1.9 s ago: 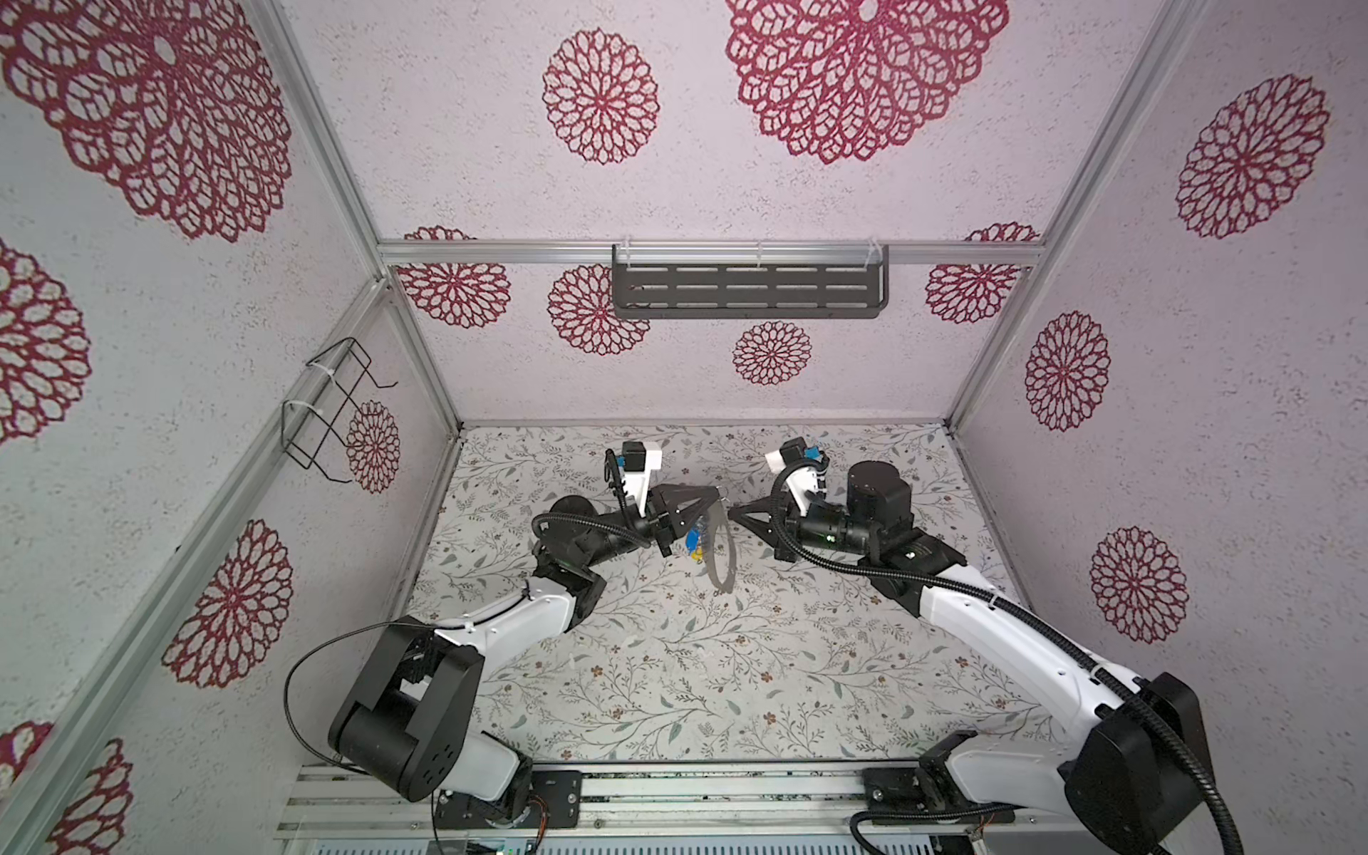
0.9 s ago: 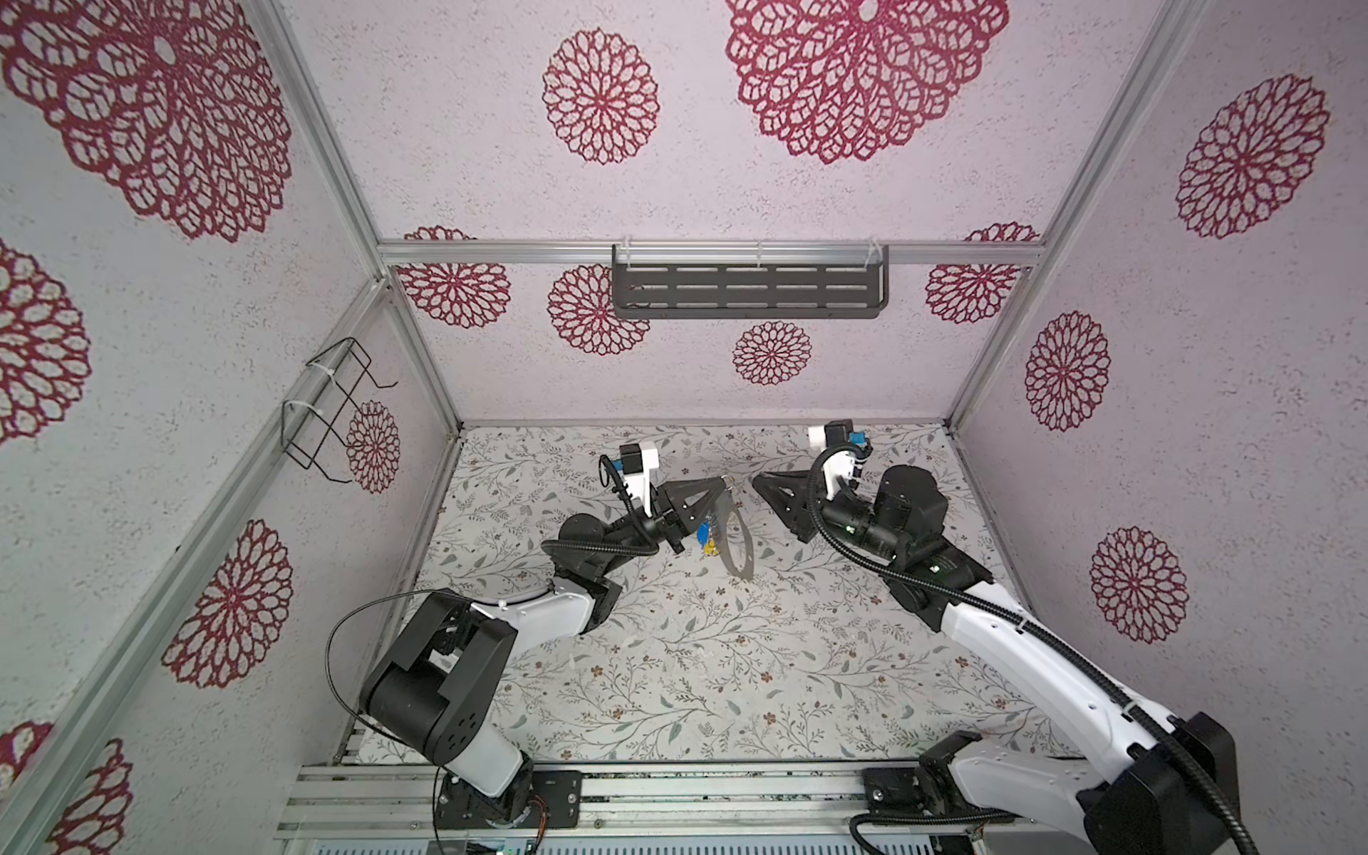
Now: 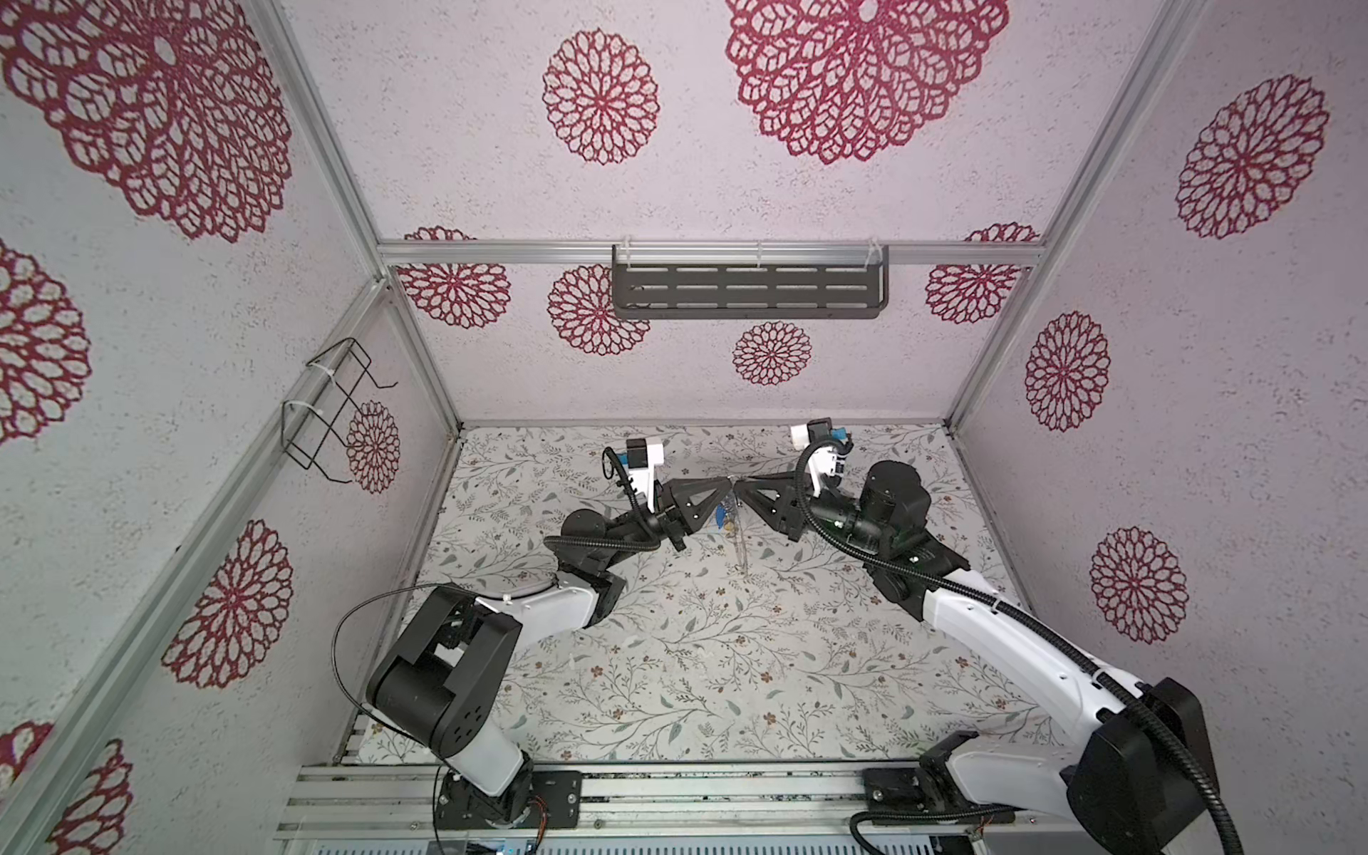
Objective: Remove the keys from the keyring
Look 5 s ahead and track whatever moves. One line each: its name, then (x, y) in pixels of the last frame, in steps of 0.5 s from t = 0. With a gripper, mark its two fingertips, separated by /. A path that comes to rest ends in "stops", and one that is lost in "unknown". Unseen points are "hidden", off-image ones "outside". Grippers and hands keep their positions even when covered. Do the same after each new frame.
large grey metal keyring plate: (737, 532) (727, 534) (730, 545) (724, 560) (711, 571) stops
key with blue tag: (720, 515) (714, 526) hidden hidden hidden hidden hidden hidden (714, 562) hidden hidden
key with blue tag: (720, 515) (714, 526) hidden hidden hidden hidden hidden hidden (712, 562) hidden hidden
key with yellow tag: hidden (720, 543) hidden hidden (730, 585) (724, 585) (718, 584) hidden (712, 581) (717, 578) (740, 572)
robot's left gripper: (729, 483)/(729, 483) (731, 481)/(731, 482) (703, 493)/(712, 504) (708, 519)/(713, 529) (717, 521)/(721, 531) (716, 522)/(723, 538) (720, 525)/(726, 539) stops
robot's right gripper: (735, 486)/(741, 482) (734, 485)/(735, 485) (738, 492)/(739, 492) (744, 527)/(744, 525) (731, 542)/(731, 541) (729, 544)/(730, 543) (728, 542)/(729, 541) stops

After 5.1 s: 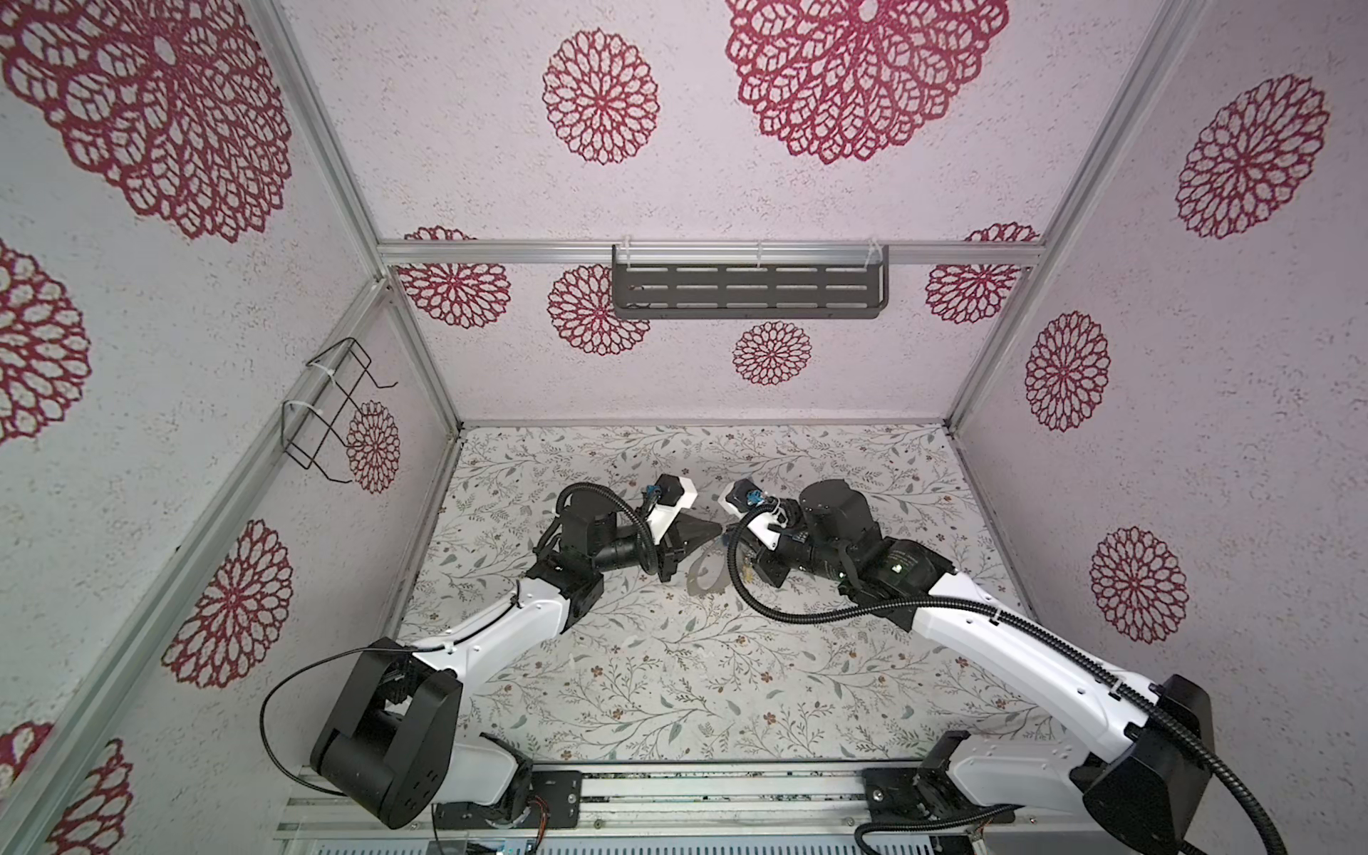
key with blue tag: hidden (705, 575) (708, 566) (737, 570) (748, 581) hidden hidden hidden hidden (712, 566) hidden
key with yellow tag: (746, 571) hidden hidden hidden (731, 603) hidden (727, 592) hidden hidden hidden hidden

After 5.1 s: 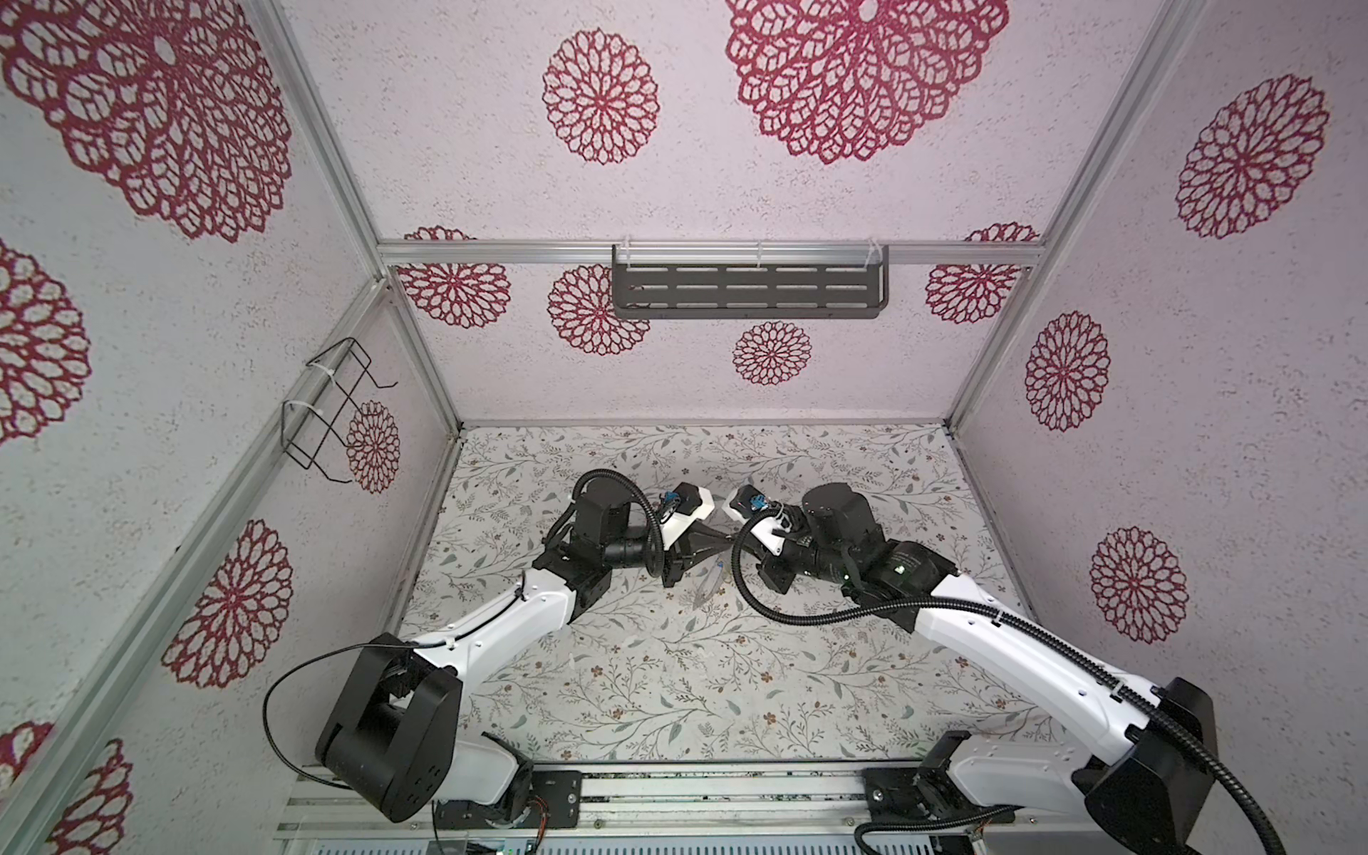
large grey metal keyring plate: (712, 564) (716, 575) (724, 559) (735, 569) (731, 572) (725, 571) (735, 571) (733, 569) (724, 570) (717, 560) (710, 533)
key with blue tag: hidden (720, 573) (715, 555) (711, 560) (719, 560) (723, 560) (715, 560) (719, 558) (704, 560) (713, 541) hidden
key with blue tag: hidden (720, 571) (713, 554) (711, 557) (719, 556) (723, 558) (715, 556) (720, 555) (710, 552) (713, 541) hidden
key with yellow tag: hidden (727, 584) hidden hidden hidden (725, 575) hidden hidden (690, 569) (702, 562) hidden
robot's left gripper: (730, 542)/(731, 547) (730, 539)/(731, 540) (731, 534)/(731, 535) (732, 528)/(732, 529) (733, 527)/(733, 528) (732, 526)/(733, 527) (732, 526)/(732, 527) (732, 527)/(733, 528) (731, 525)/(731, 526) (724, 512)/(725, 512) (728, 495)/(729, 495)
robot's right gripper: (732, 542)/(733, 541) (733, 540)/(735, 537) (742, 537)/(751, 526) (746, 543)/(751, 538) (736, 545)/(744, 534) (739, 539)/(748, 527) (740, 542)/(752, 527) (736, 532)/(747, 517) (736, 529)/(736, 528) (733, 526)/(734, 525) (727, 512)/(728, 511)

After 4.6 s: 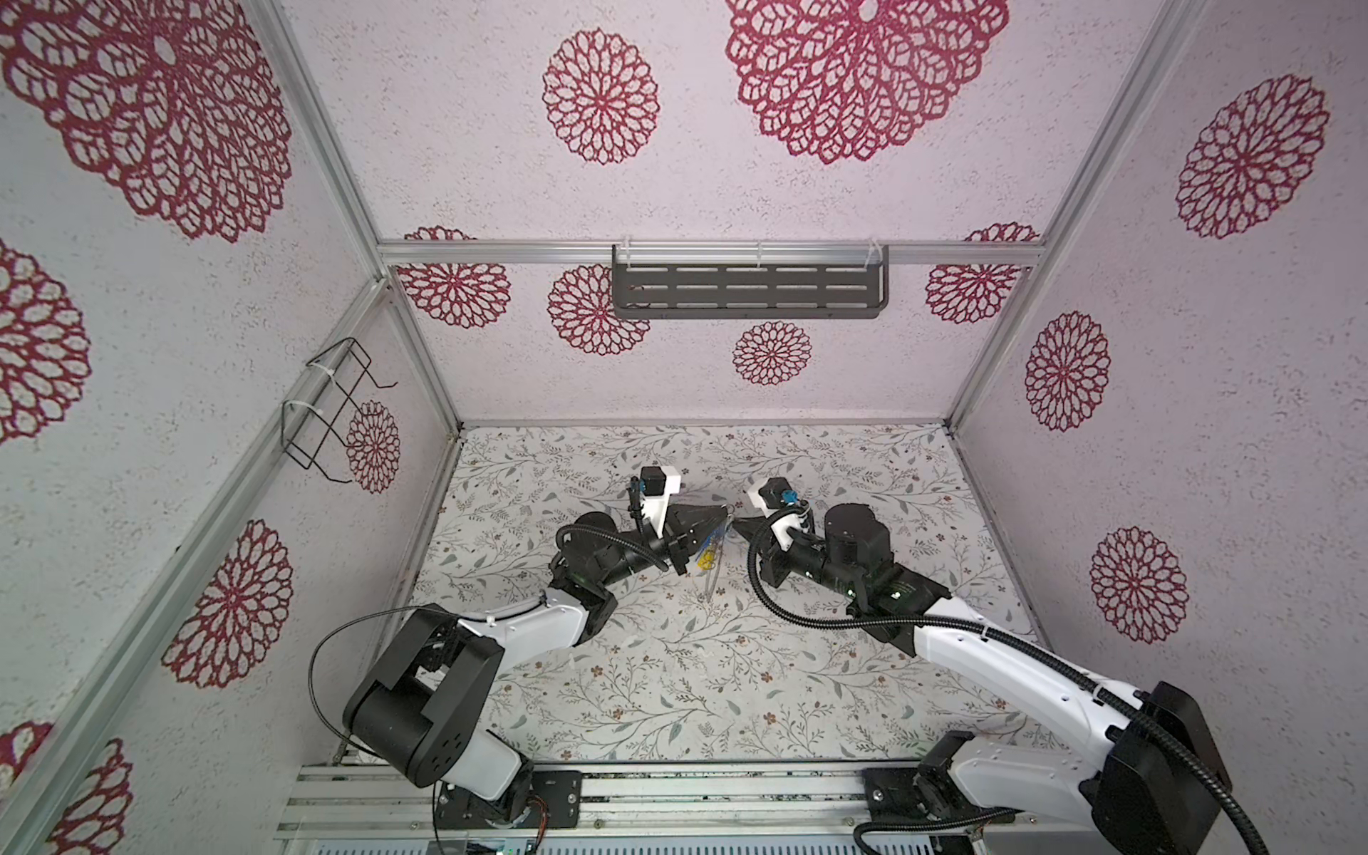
large grey metal keyring plate: (716, 558) (708, 527) (706, 512) (714, 520) (722, 528) (712, 543) (694, 548) (708, 546) stops
key with blue tag: (716, 537) hidden hidden hidden hidden (802, 543) (804, 548) (801, 562) (796, 577) (795, 586) hidden
robot's left gripper: (724, 509)/(724, 510) (729, 495)/(729, 495) (722, 484)/(722, 485) (696, 467)/(697, 467) (706, 482)/(707, 482) (705, 496)/(706, 496) (702, 506)/(703, 506) (703, 505)/(704, 506) (700, 510)/(701, 510) (695, 506)/(696, 507) (689, 503)/(689, 503)
robot's right gripper: (733, 526)/(734, 525) (726, 511)/(727, 510) (717, 505)/(718, 505) (710, 543)/(712, 542) (802, 507)/(804, 506) (801, 507)/(825, 509) (781, 530)/(802, 531) (784, 557)/(800, 556) (765, 569)/(788, 567) (776, 571)/(784, 569) (822, 575)/(828, 575)

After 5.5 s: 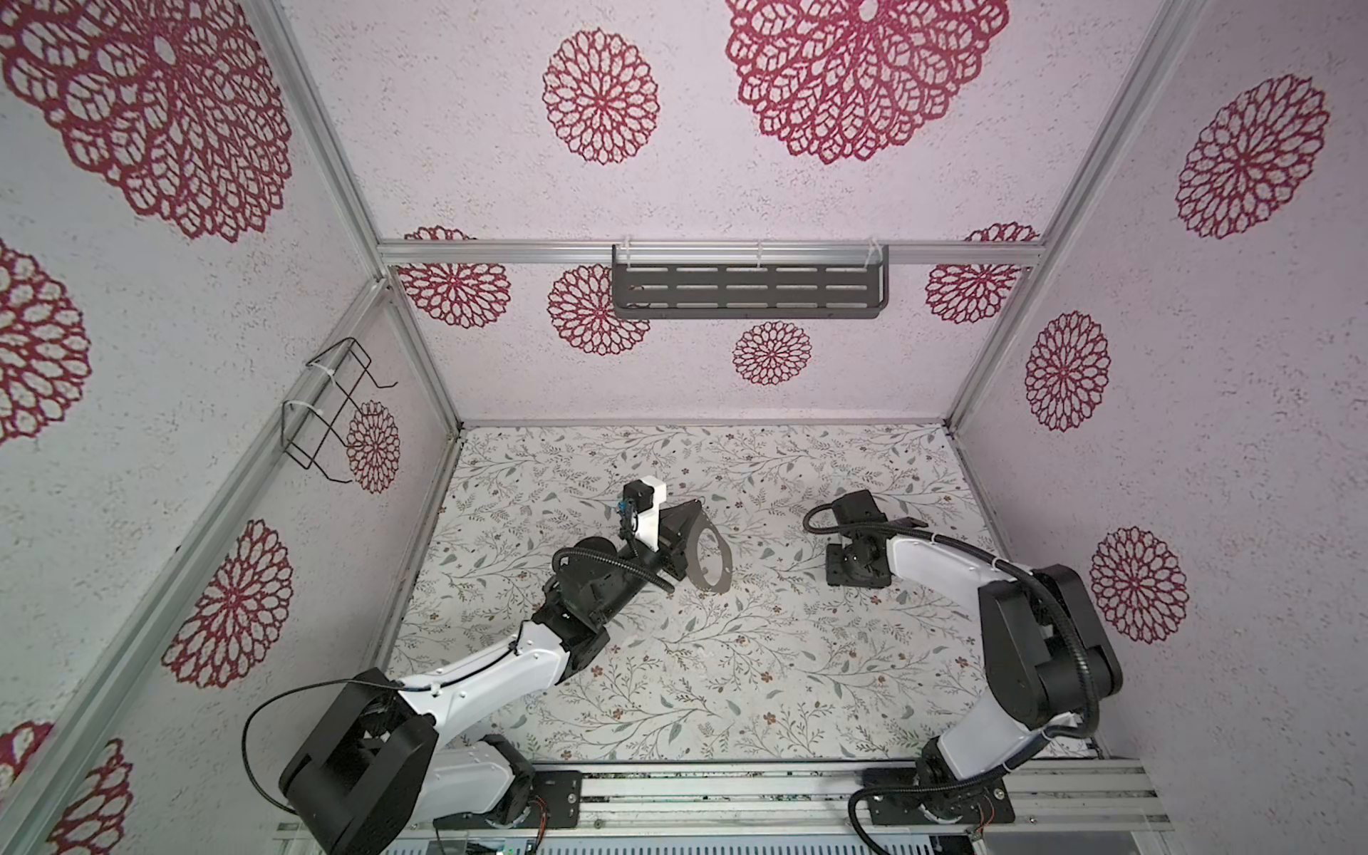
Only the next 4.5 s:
large grey metal keyring plate: (708, 551) (733, 514) (723, 542) (718, 556) stops
robot's left gripper: (697, 503)/(698, 504) (736, 464)/(736, 464) (693, 534)/(694, 534) (629, 533)/(676, 535) (567, 542)/(621, 534) (560, 542)/(615, 534) (555, 511)/(613, 504) (508, 529)/(562, 527) (450, 549)/(505, 530) (465, 530)/(517, 515)
robot's right gripper: (834, 574)/(860, 576) (848, 565)/(878, 570) (839, 566)/(869, 571) (863, 541)/(897, 548) (886, 576)/(919, 578) (883, 544)/(924, 547) (895, 542)/(951, 554) stops

